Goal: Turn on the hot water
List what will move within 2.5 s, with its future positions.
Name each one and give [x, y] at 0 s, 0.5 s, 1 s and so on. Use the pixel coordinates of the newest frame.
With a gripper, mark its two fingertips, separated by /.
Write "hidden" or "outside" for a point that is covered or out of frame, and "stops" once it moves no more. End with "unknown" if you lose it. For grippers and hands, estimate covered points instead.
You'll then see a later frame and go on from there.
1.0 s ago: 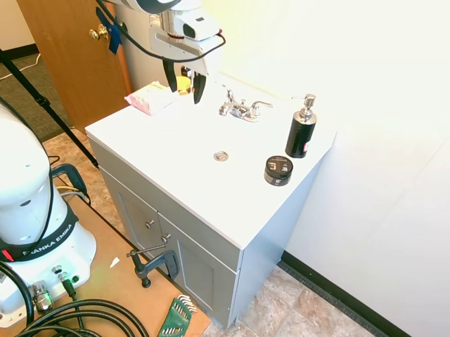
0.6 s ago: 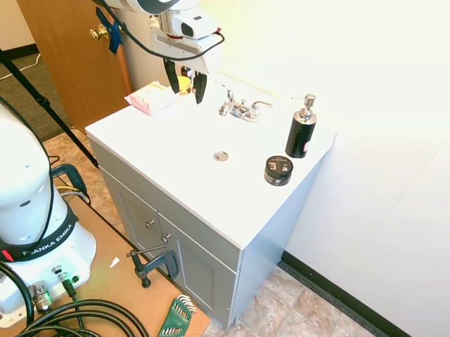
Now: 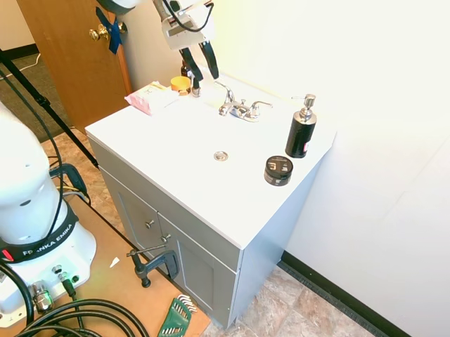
gripper: [215, 74]/[202, 76] [220, 68]/[207, 71] [222, 71]/[211, 74] [229, 74]/[219, 76] [227, 84]/[217, 85] [234, 98]/[224, 96]

